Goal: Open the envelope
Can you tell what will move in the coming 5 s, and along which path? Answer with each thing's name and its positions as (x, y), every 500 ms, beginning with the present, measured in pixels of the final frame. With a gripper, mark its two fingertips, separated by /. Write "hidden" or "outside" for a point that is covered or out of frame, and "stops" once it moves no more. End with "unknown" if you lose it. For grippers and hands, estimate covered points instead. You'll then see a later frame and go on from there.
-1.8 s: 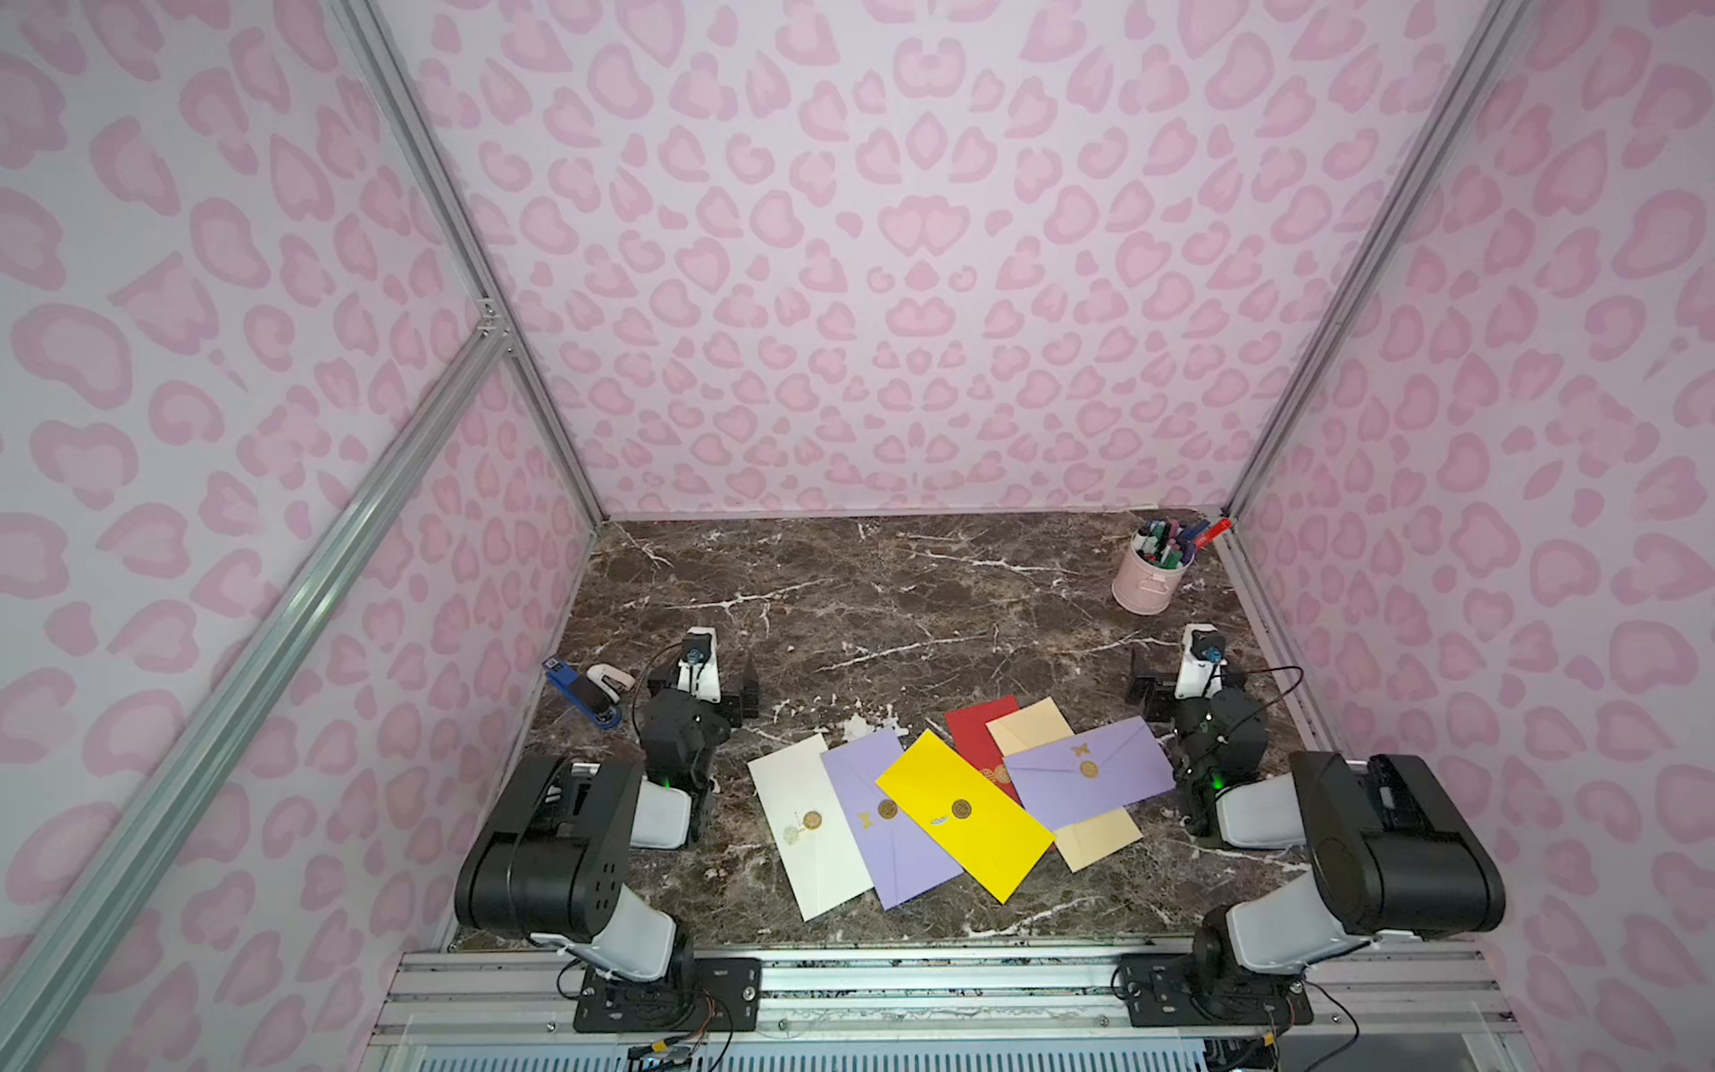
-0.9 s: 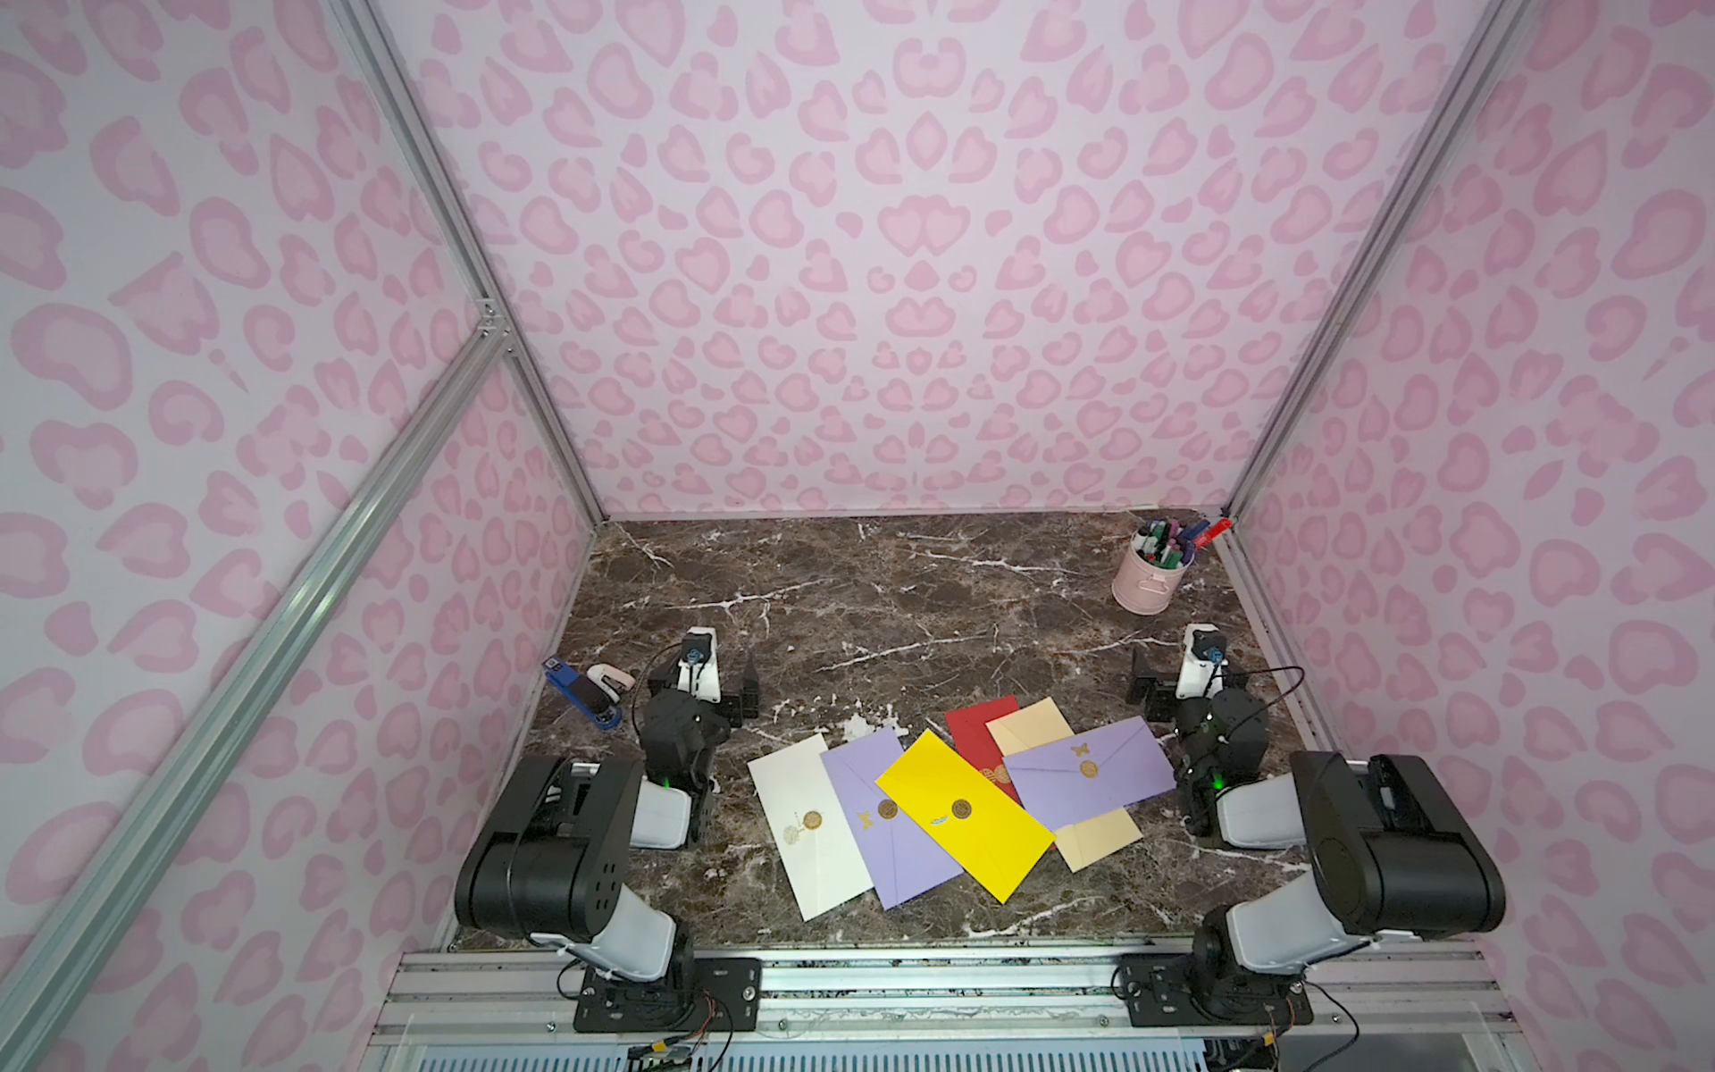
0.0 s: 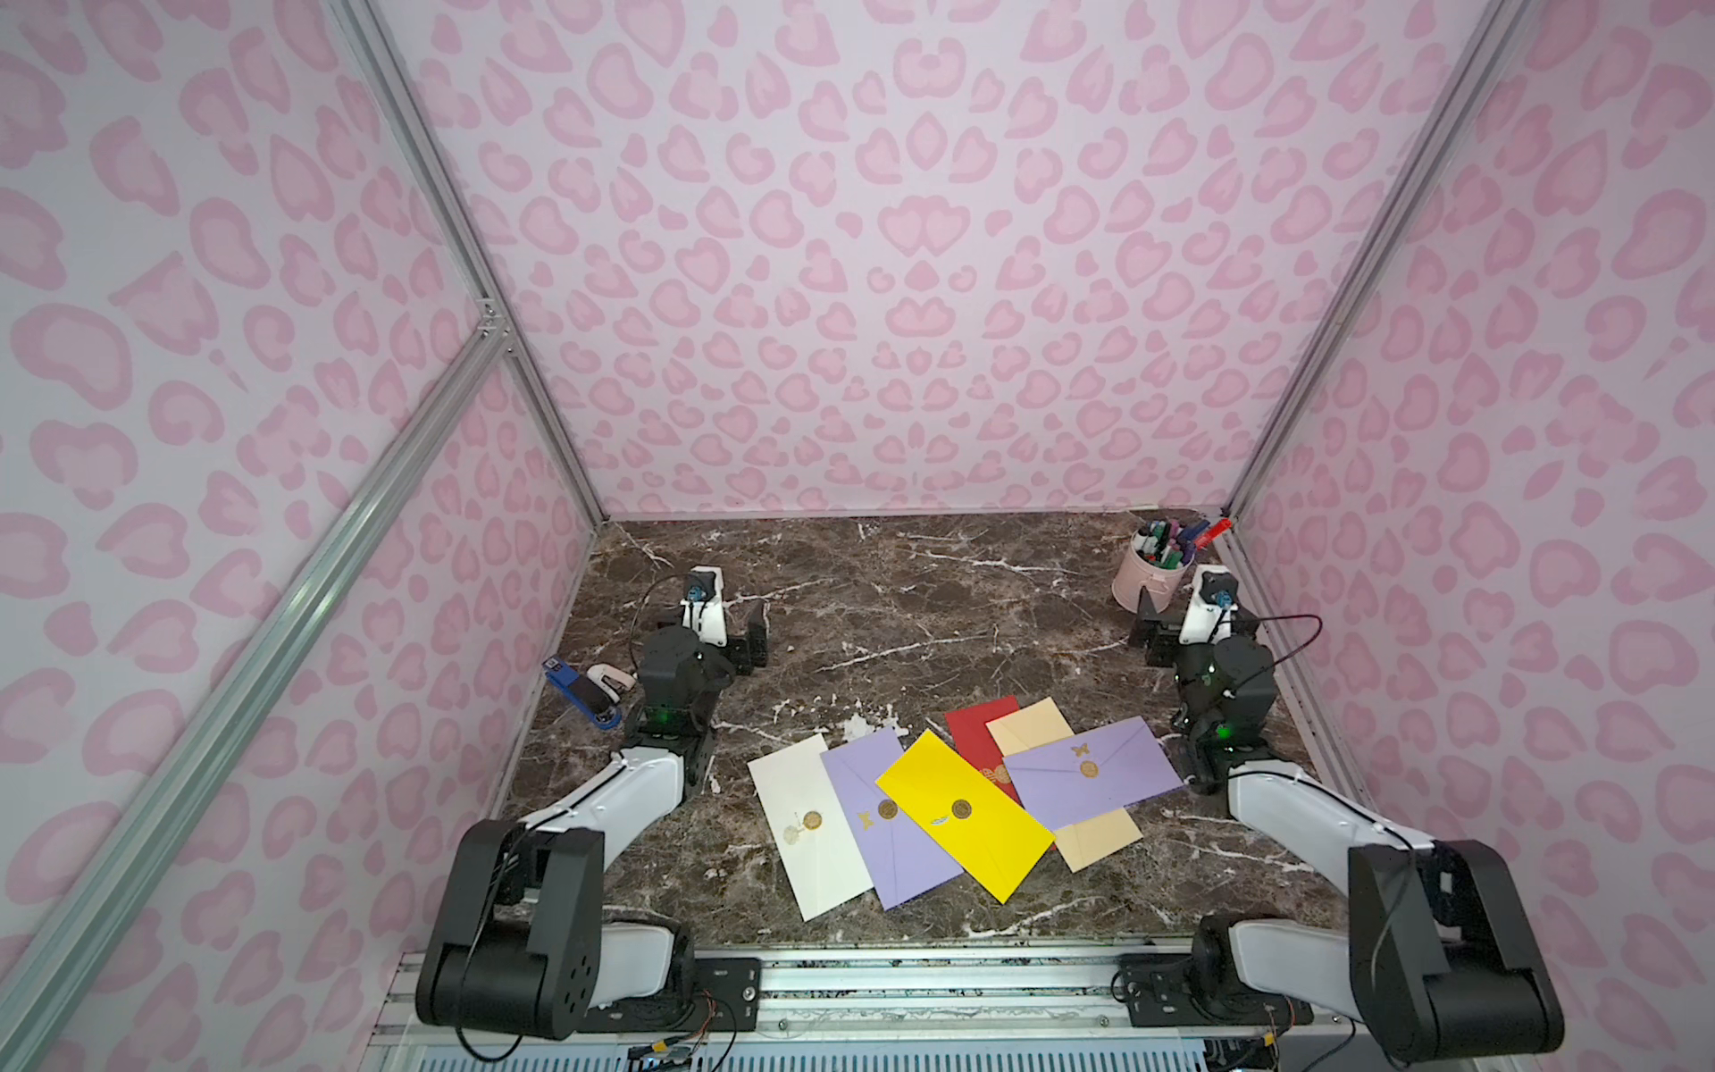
yellow envelope: (965, 815) (965, 815) (965, 815) (965, 815) (965, 815) (965, 815) (963, 820) (958, 829) (955, 827) (959, 797) (962, 726)
robot's left gripper: (701, 599)/(761, 604) (777, 621)/(829, 626) (855, 716)/(887, 717) (900, 756)/(921, 756) (908, 780)/(920, 780) (904, 797)/(912, 797) (902, 798)/(910, 798) (902, 802)/(909, 802) (904, 800)/(911, 800) (937, 723)/(948, 724) (890, 644)/(926, 656)
robot's right gripper: (1146, 589)/(1219, 593) (1041, 551)/(1108, 541) (967, 690)/(1005, 677) (965, 756)/(999, 747) (957, 767)/(992, 759) (960, 779)/(995, 772) (959, 787)/(989, 781) (955, 796)/(972, 795) (950, 802)/(953, 802) (948, 767)/(948, 767) (965, 696)/(965, 696)

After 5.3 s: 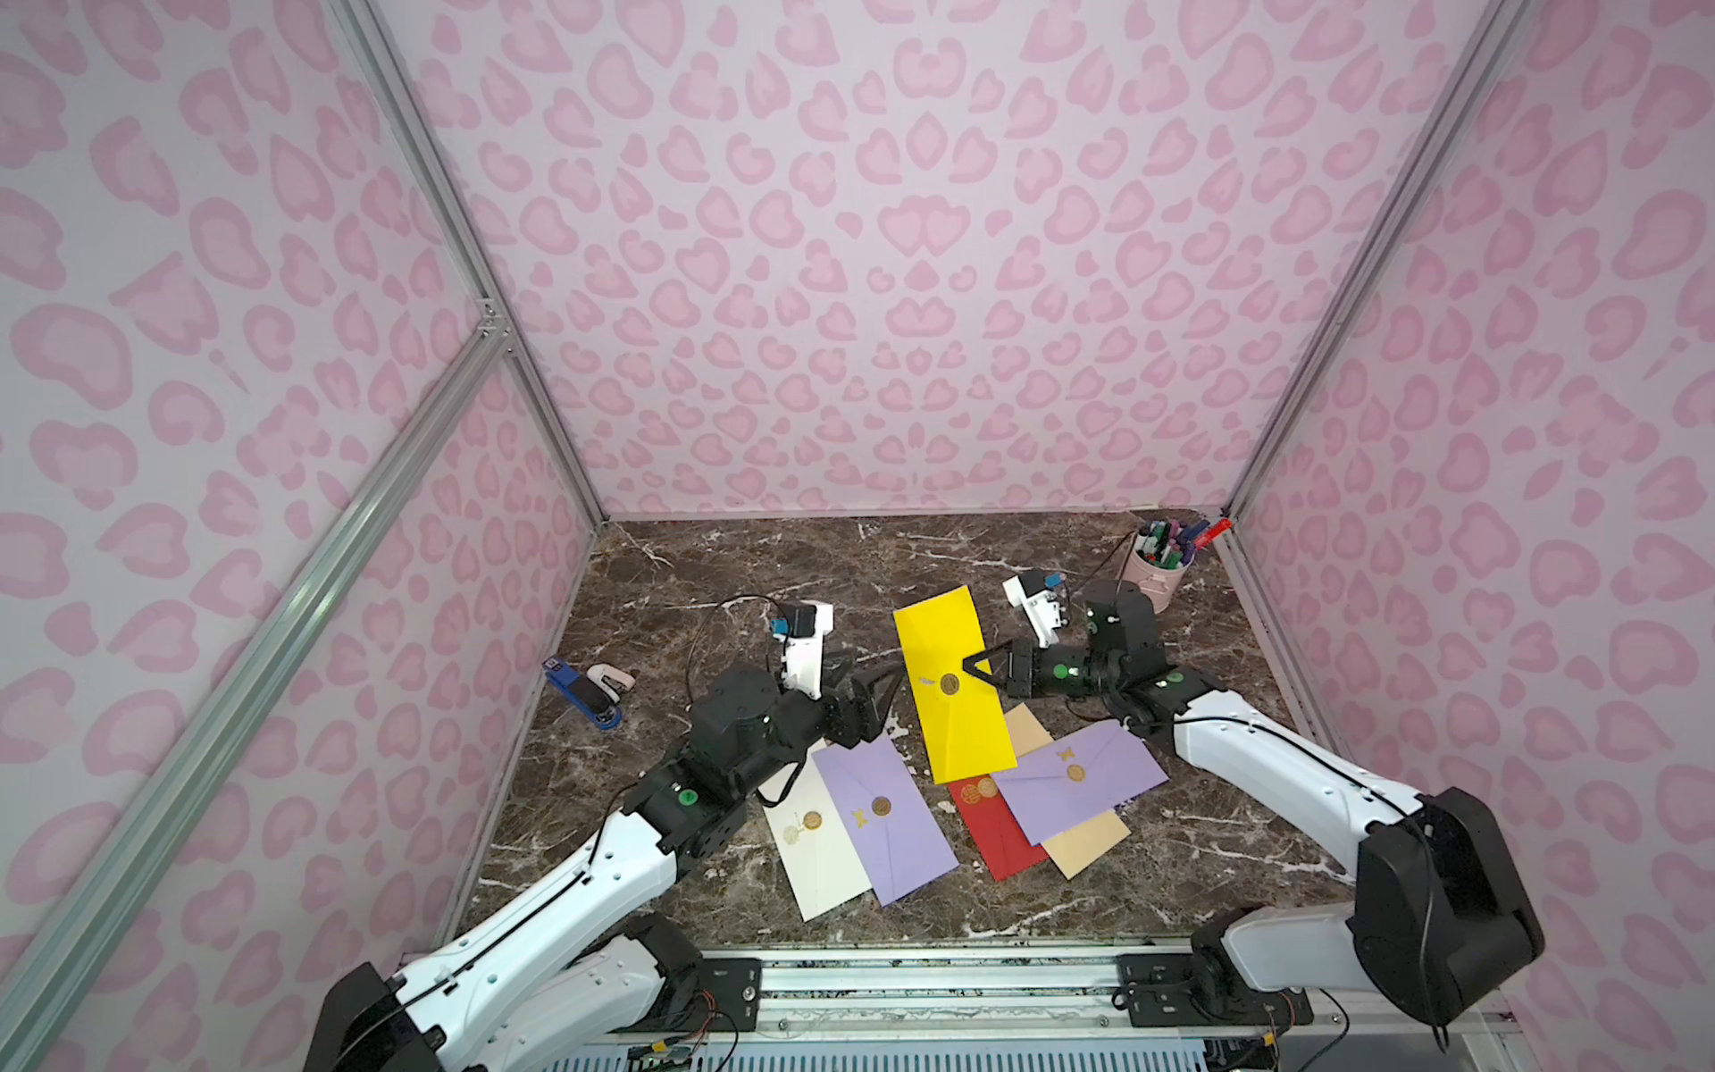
yellow envelope: (954, 686) (939, 668) (934, 636) (931, 628) (934, 635) (932, 637) (925, 637) (918, 636) stops
robot's right gripper: (964, 664)/(964, 664) (952, 657)/(953, 657) (948, 620)/(948, 620) (944, 615)/(945, 615) (950, 619)/(951, 619) (943, 625)/(943, 625) (934, 619)/(935, 619) (924, 623)/(924, 623) stops

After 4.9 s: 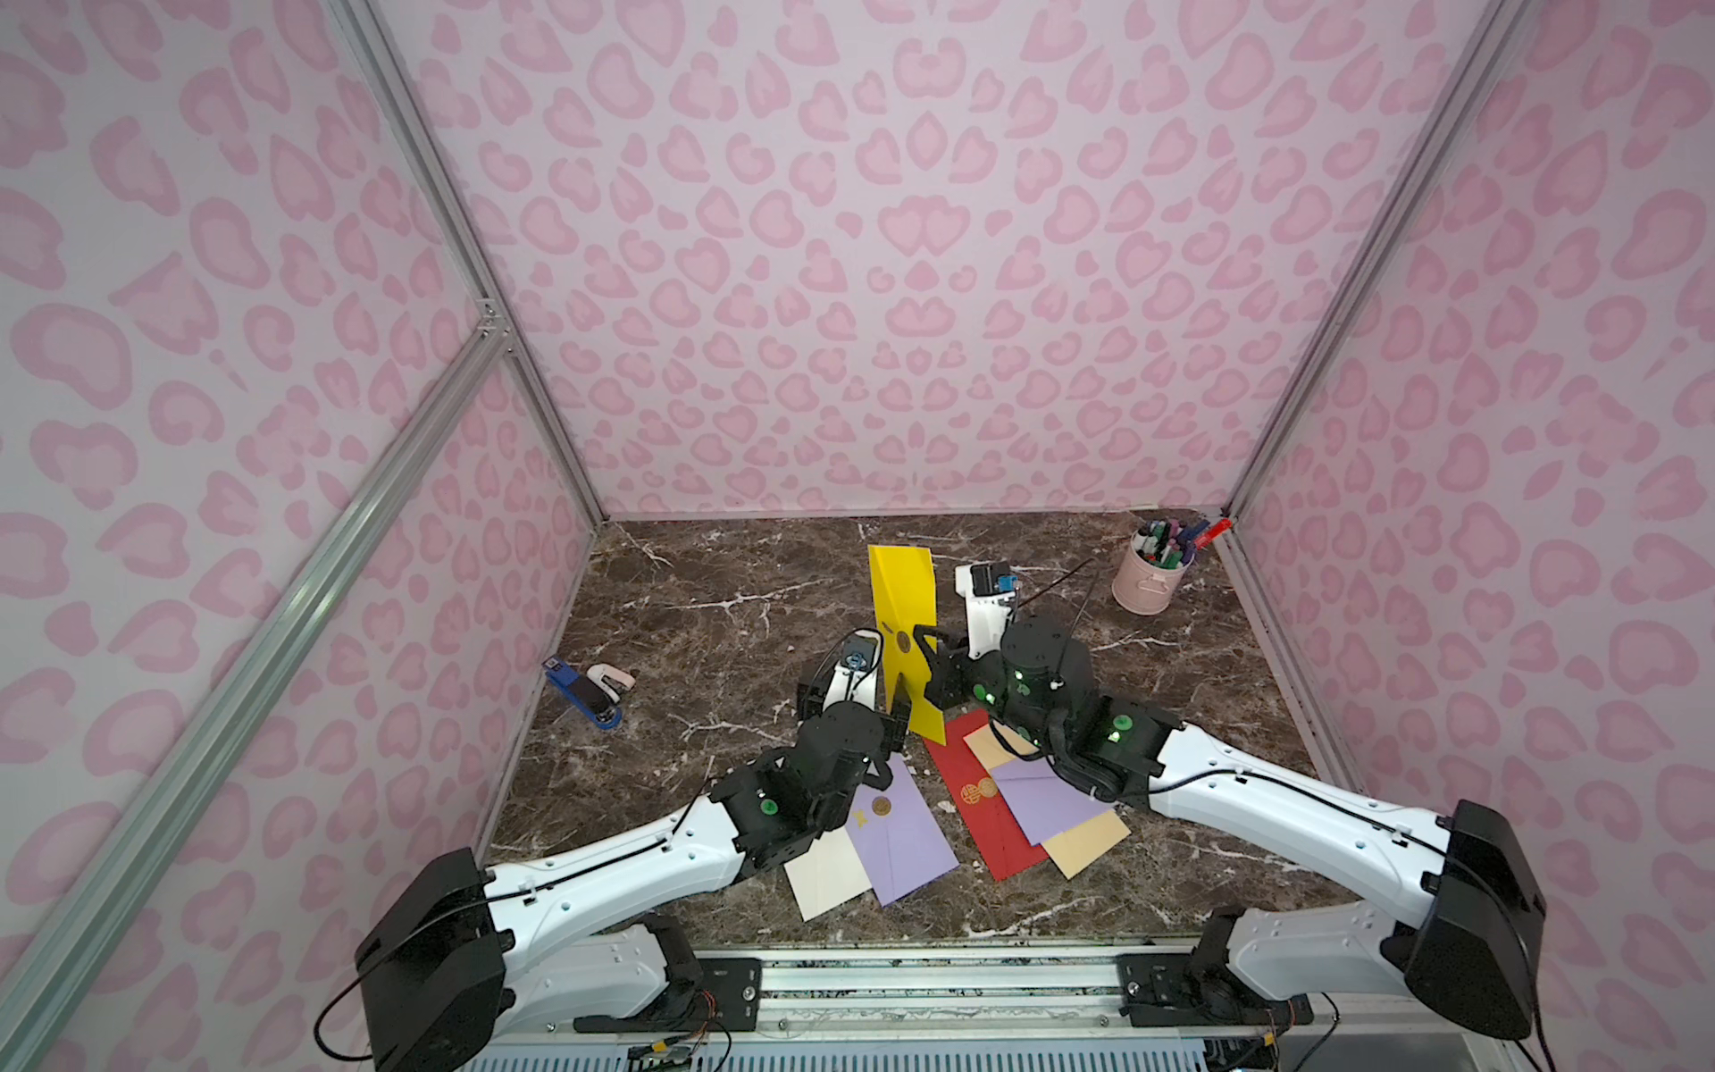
robot's left gripper: (838, 661)/(899, 677) (832, 664)/(894, 677) (825, 665)/(888, 677) (822, 667)/(885, 678) (822, 668)/(884, 679) (819, 665)/(882, 676) (817, 664)/(881, 675) stops

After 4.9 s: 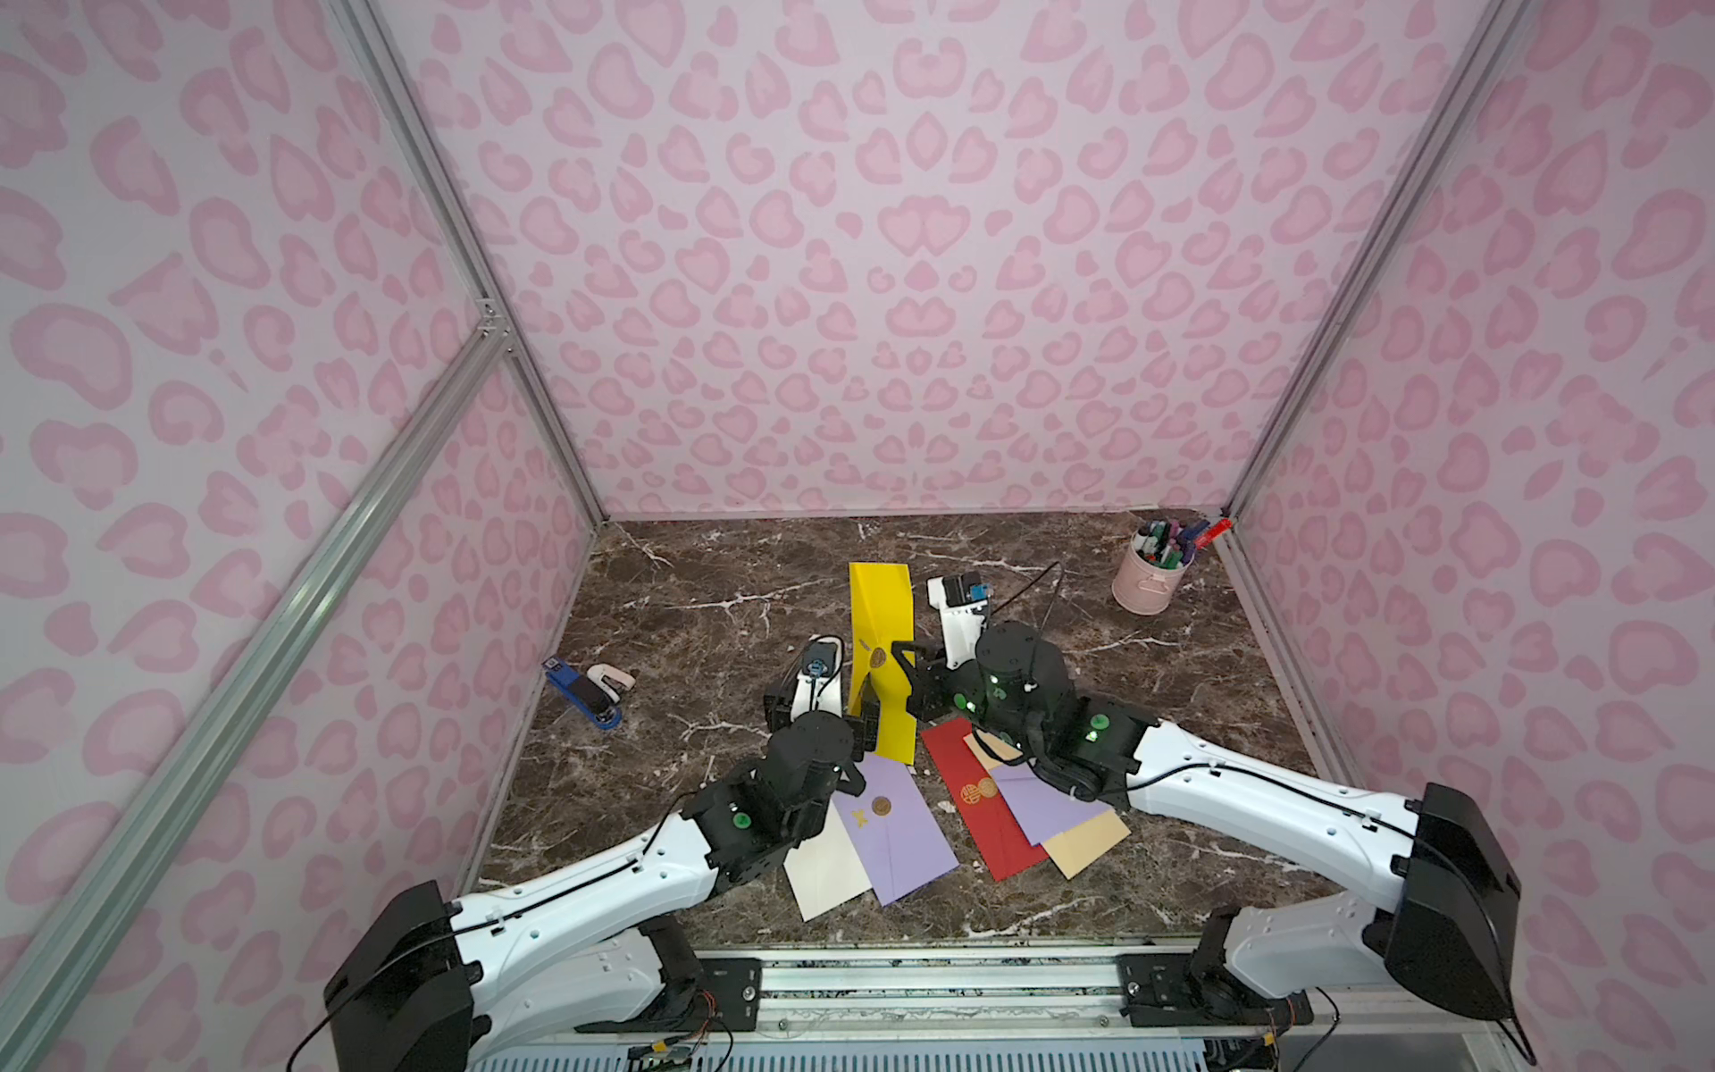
robot's left gripper: (802, 667)/(865, 675) (834, 671)/(895, 694) (828, 666)/(890, 686) (815, 664)/(876, 679) (809, 662)/(872, 676) stops

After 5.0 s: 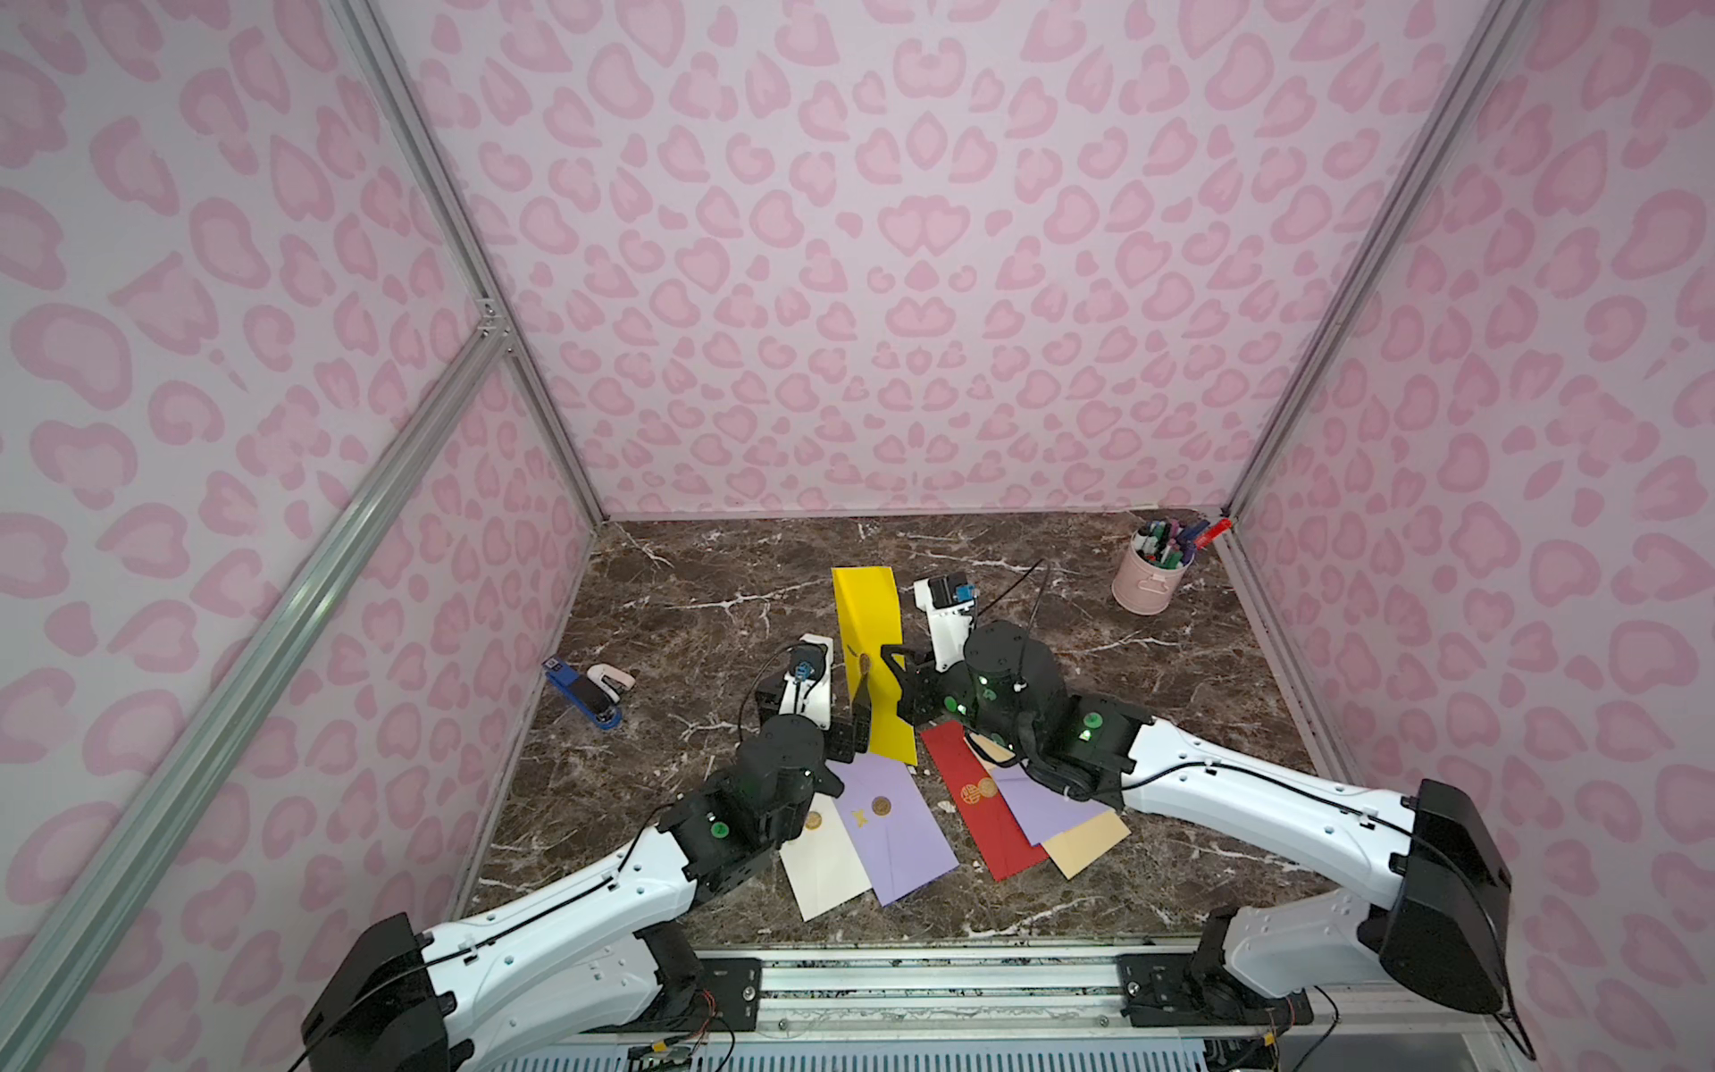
robot's left gripper: (801, 661)/(864, 674) (784, 665)/(849, 676) (761, 667)/(828, 673) (749, 661)/(818, 666) (735, 669)/(802, 673) (755, 677)/(819, 701) (776, 677)/(837, 708) (828, 672)/(848, 688) (825, 674)/(837, 684) (815, 672)/(825, 678) (817, 676)/(818, 677)
robot's right gripper: (883, 650)/(884, 650) (885, 648)/(886, 647) (883, 653)/(884, 653) (877, 669)/(877, 669) (887, 660)/(888, 660) (912, 621)/(912, 621) (907, 619)/(907, 619) (901, 635)/(902, 635) stops

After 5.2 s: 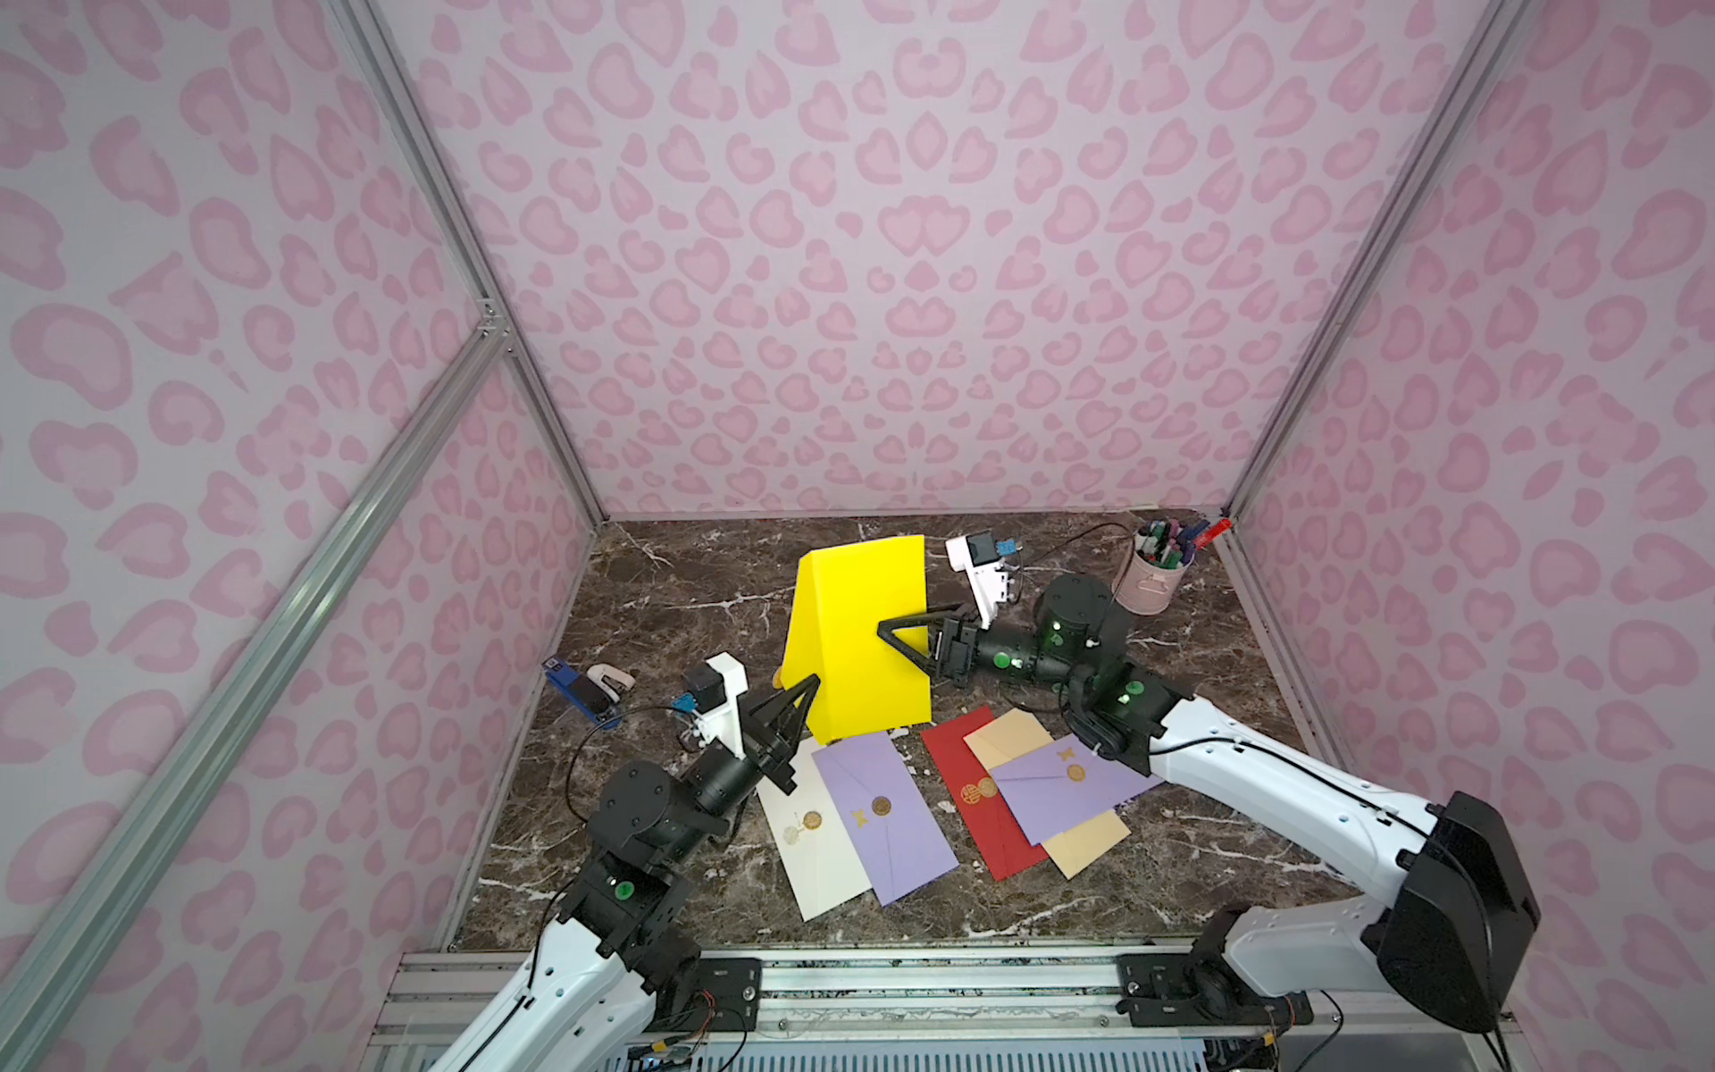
yellow envelope: (857, 638) (842, 620) (851, 610) (831, 546) (779, 546) (771, 585) (754, 589) stops
robot's left gripper: (817, 677)/(818, 678) (819, 677)/(820, 678) (821, 654)/(823, 655) (800, 555)/(801, 555) (745, 550)/(746, 550) (736, 588)/(737, 588) (723, 590)/(724, 590) (713, 598)/(724, 594) (672, 587)/(695, 579) (661, 538)/(695, 528) (787, 691)/(814, 688)
robot's right gripper: (881, 627)/(893, 618) (856, 629)/(880, 620) (865, 616)/(895, 606) (946, 611)/(983, 603) (995, 620)/(1032, 615) (993, 620)/(1029, 615) (995, 619)/(1031, 614) (993, 623)/(1029, 617) (993, 622)/(1029, 616) (959, 629)/(993, 621) (919, 702)/(947, 694)

